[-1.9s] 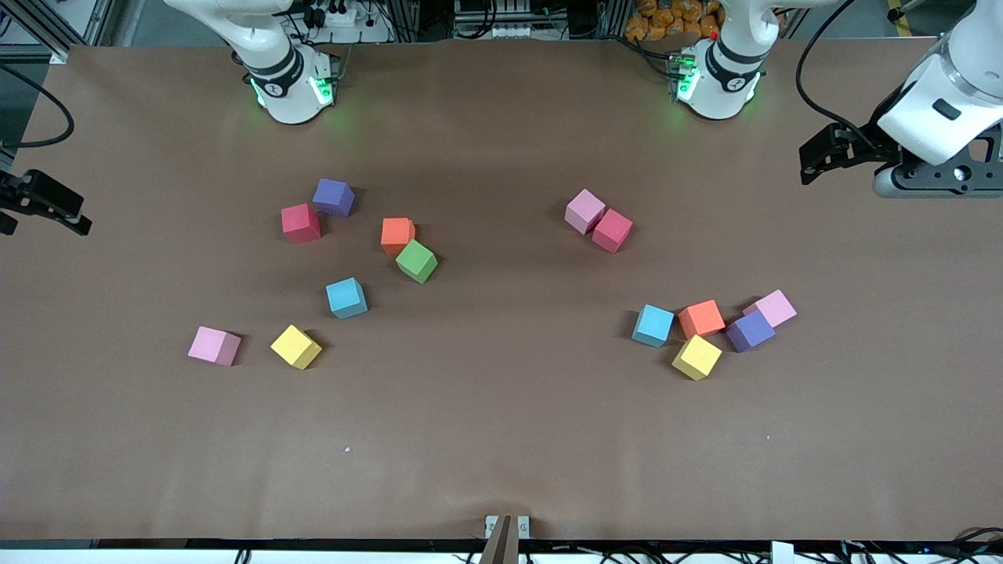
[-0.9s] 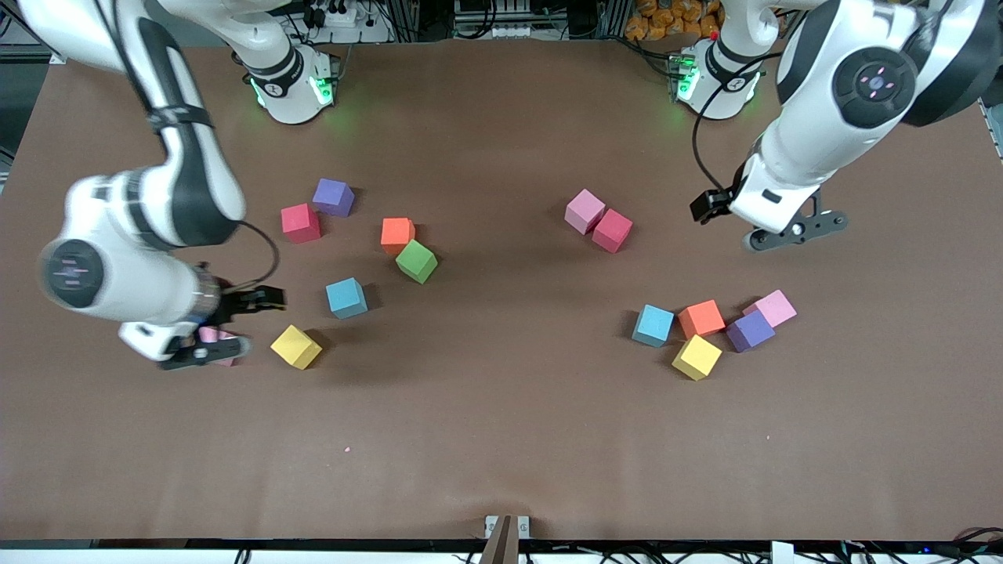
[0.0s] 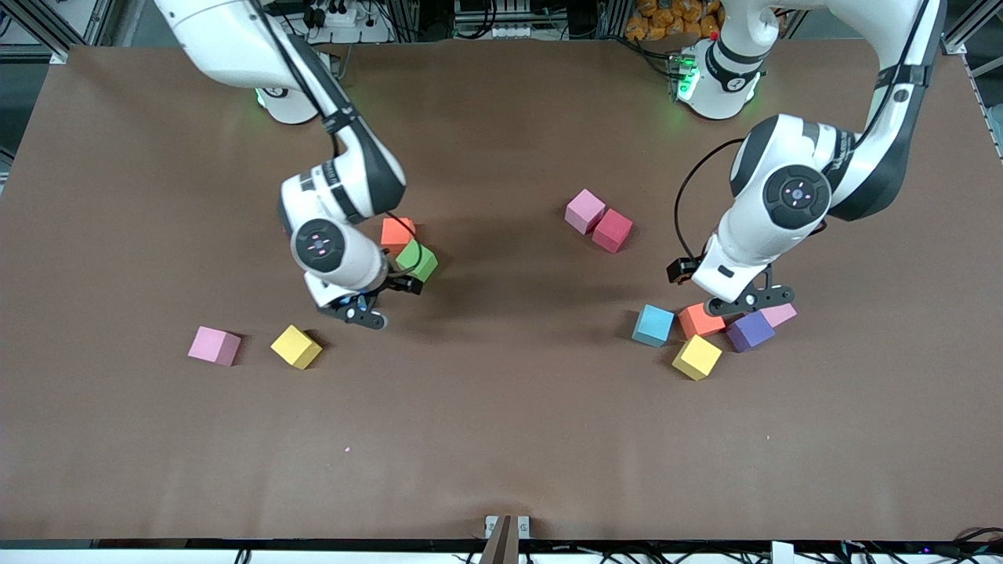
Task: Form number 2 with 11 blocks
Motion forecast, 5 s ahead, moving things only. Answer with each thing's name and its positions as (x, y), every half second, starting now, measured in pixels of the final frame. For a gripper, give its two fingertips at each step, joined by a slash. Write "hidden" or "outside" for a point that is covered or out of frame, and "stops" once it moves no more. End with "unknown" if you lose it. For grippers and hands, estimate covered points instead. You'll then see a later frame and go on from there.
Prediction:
green cube: (417, 262) (417, 262) (417, 262) (417, 262) (418, 264) (422, 267) (427, 269) (415, 273) (380, 286) (369, 291) (349, 296)
pink cube: (585, 211) (585, 211) (585, 211) (585, 211) (585, 211) (585, 211) (585, 211) (586, 214) (587, 216) (575, 213) (520, 188)
robot's left gripper: (681, 281)/(729, 272) (662, 281)/(707, 271) (639, 269)/(681, 253) (610, 258)/(645, 232) (578, 234)/(607, 204) (563, 218)/(590, 190) (565, 218)/(592, 190) (568, 220)/(594, 193) (568, 221)/(593, 195) (563, 215)/(579, 199) (509, 184)/(528, 174)
robot's right gripper: (369, 276)/(409, 288) (380, 266)/(413, 288) (394, 259)/(426, 282) (397, 253)/(429, 275) (408, 250)/(440, 270) (415, 253)/(439, 268) (423, 255)/(444, 267) (410, 254)/(433, 265) (366, 274)/(390, 282) (359, 279)/(384, 281) (332, 293)/(357, 287)

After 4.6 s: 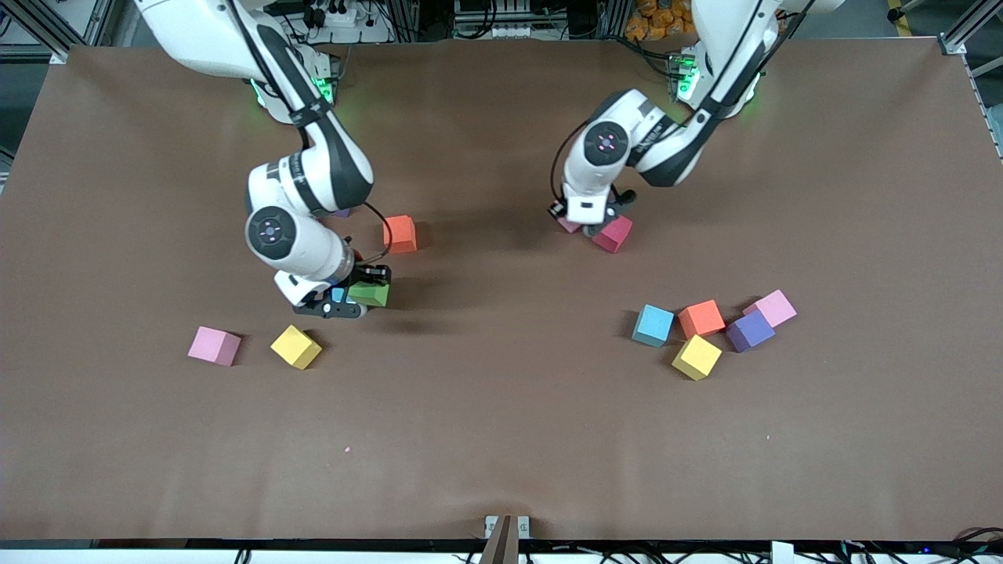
green cube: (368, 291) (348, 296) (340, 292) (357, 274) hidden (382, 239) (388, 233) (424, 207) (459, 190) (480, 188) (485, 187)
pink cube: (574, 213) (515, 186) (496, 178) (514, 185) stops
robot's left gripper: (558, 213)/(575, 198) (503, 180)/(523, 171) (480, 170)/(502, 166) (505, 180)/(527, 179) (507, 181)/(529, 180) (505, 180)/(530, 179) (508, 197)/(547, 189) (575, 262)/(614, 244) (683, 295)/(732, 297) (738, 303)/(783, 324) (771, 302)/(811, 329)
robot's right gripper: (355, 281)/(381, 282) (330, 294)/(355, 287) (323, 294)/(346, 278) (344, 274)/(362, 253) (370, 260)/(381, 235) (368, 249)/(378, 224) (371, 245)/(380, 219) (414, 218)/(417, 194) (454, 202)/(455, 180) (473, 197)/(474, 176) (478, 198)/(479, 178)

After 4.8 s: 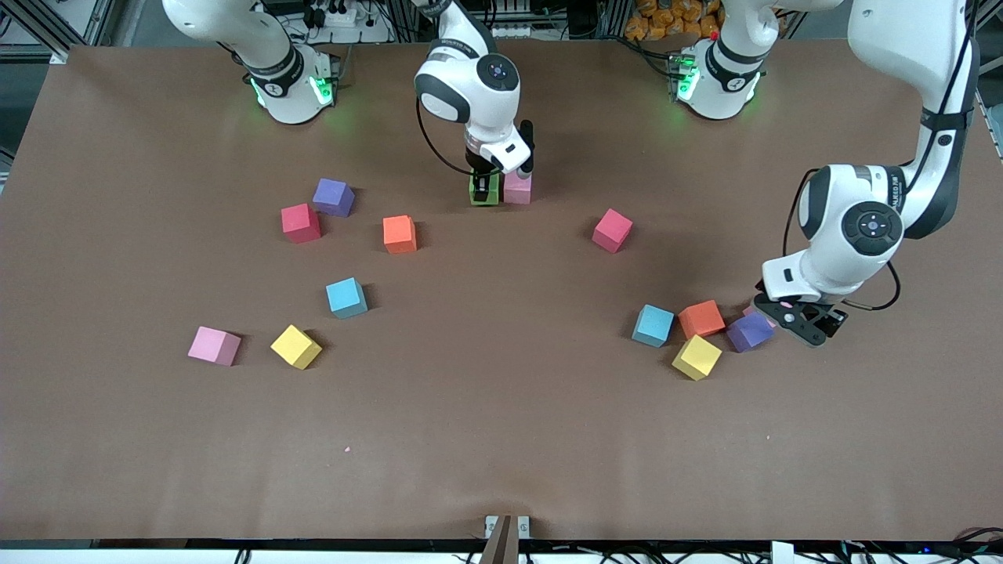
pink cube: (771, 310) (771, 310) (771, 310) (771, 310) hidden hidden (771, 307) (741, 291) (674, 257) (625, 229) (589, 206)
robot's left gripper: (768, 303)/(810, 330) (768, 298)/(807, 325) (766, 291)/(800, 321) (765, 292)/(797, 324) (762, 295)/(792, 328) (761, 299)/(784, 325) (767, 300)/(783, 320) (748, 277)/(762, 299) (672, 248)/(686, 270) (596, 208)/(612, 227) (576, 186)/(589, 205)
robot's right gripper: (477, 199)/(478, 178) (482, 195)/(482, 174) (485, 192)/(485, 172) (484, 198)/(486, 165) (469, 200)/(472, 165) (434, 235)/(433, 197) (419, 236)/(414, 199) (398, 252)/(392, 216) stops

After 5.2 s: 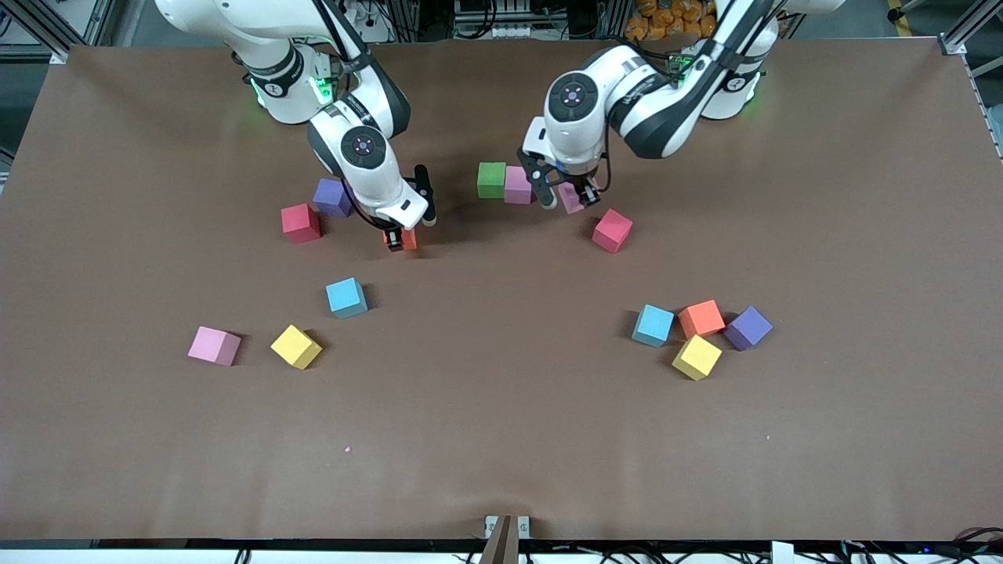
pink cube: (572, 196) (568, 195) (565, 195) (559, 192) (551, 188) stops
orange cube: (400, 235) (389, 244) (378, 252) (370, 258) hidden hidden (392, 246) stops
robot's left gripper: (573, 181)/(584, 201) (564, 178)/(571, 199) (563, 186)/(567, 207) (557, 181)/(561, 201) (550, 177)/(552, 197) (548, 182)/(549, 202) (548, 182)/(550, 201) (546, 179)/(548, 199) (545, 178)/(547, 197) (545, 177)/(547, 197) (544, 169)/(547, 201)
robot's right gripper: (397, 245)/(393, 223) (382, 253)/(380, 230) (372, 257)/(379, 235) (360, 264)/(374, 244) (368, 257)/(385, 239) (369, 255)/(387, 238) (374, 252)/(392, 236) (374, 252)/(392, 236) (374, 252)/(392, 236) (378, 248)/(398, 234) (380, 247)/(401, 234)

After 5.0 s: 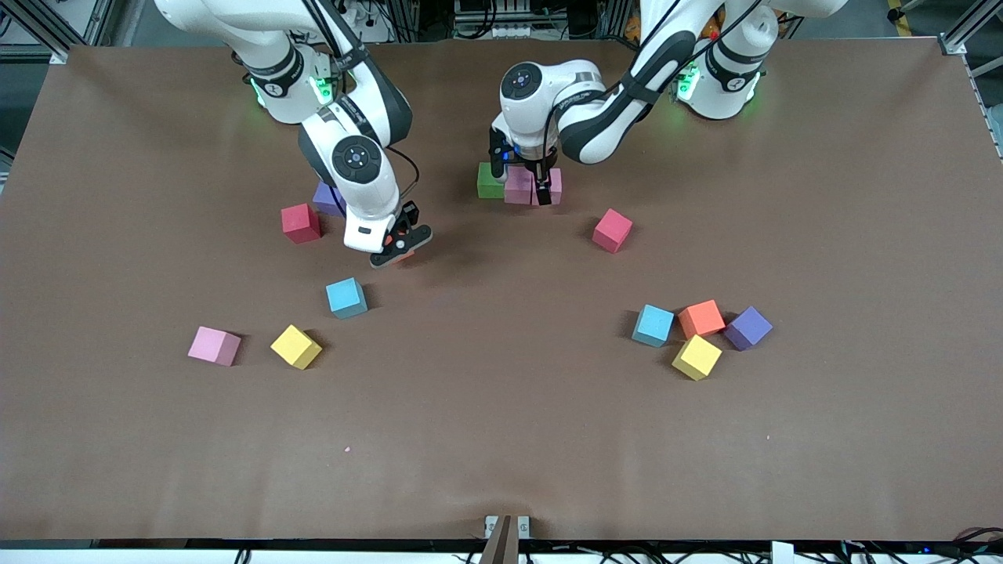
orange cube: (398, 243) (404, 241) (424, 234) (462, 223) (499, 217) (529, 219) (541, 215) stops
robot's left gripper: (544, 168)/(547, 201) (544, 168)/(550, 201) (555, 176)/(568, 207) (594, 203)/(625, 232) (696, 262)/(744, 279) (712, 294)/(761, 300) (701, 320)/(746, 311) (693, 327)/(736, 315) (689, 324)/(730, 313) (685, 324)/(725, 313) (688, 323)/(713, 316)
robot's right gripper: (380, 247)/(401, 234) (387, 242)/(410, 231) (407, 233)/(430, 225) (449, 214)/(474, 209) (487, 210)/(512, 207) (517, 218)/(541, 217) (531, 206)/(554, 204) (531, 207)/(554, 205) (532, 210)/(555, 208) (533, 210)/(556, 207) (526, 209)/(564, 205)

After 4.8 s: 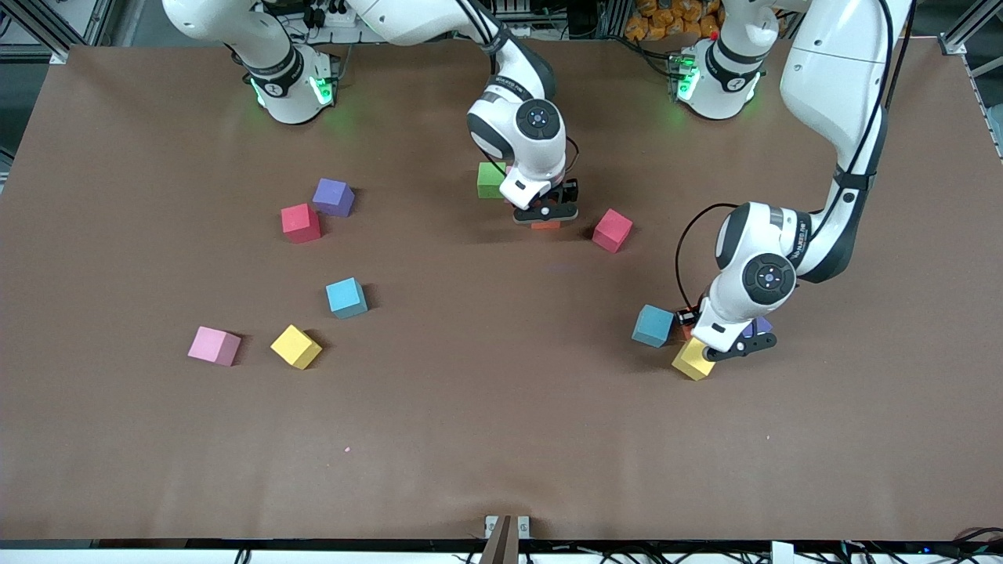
orange cube: (700, 323) (698, 325) (665, 308) (615, 280) (561, 257) (550, 250) (549, 246) (548, 243) stops
robot's left gripper: (688, 322)/(713, 315) (686, 326)/(711, 320) (652, 297)/(679, 294) (592, 270)/(618, 268) (540, 254)/(565, 253) (536, 247)/(559, 246) (535, 244)/(558, 242) (533, 242)/(556, 240) (533, 239)/(556, 238) (533, 238)/(556, 236) (527, 235)/(565, 231)
robot's right gripper: (529, 209)/(560, 206) (525, 215)/(565, 212) (466, 258)/(510, 257) (374, 294)/(417, 287) (330, 314)/(371, 299) (320, 312)/(359, 296) (322, 307)/(360, 291) (329, 306)/(353, 295) (345, 298)/(367, 285) (353, 288)/(370, 269) (364, 277)/(375, 254)

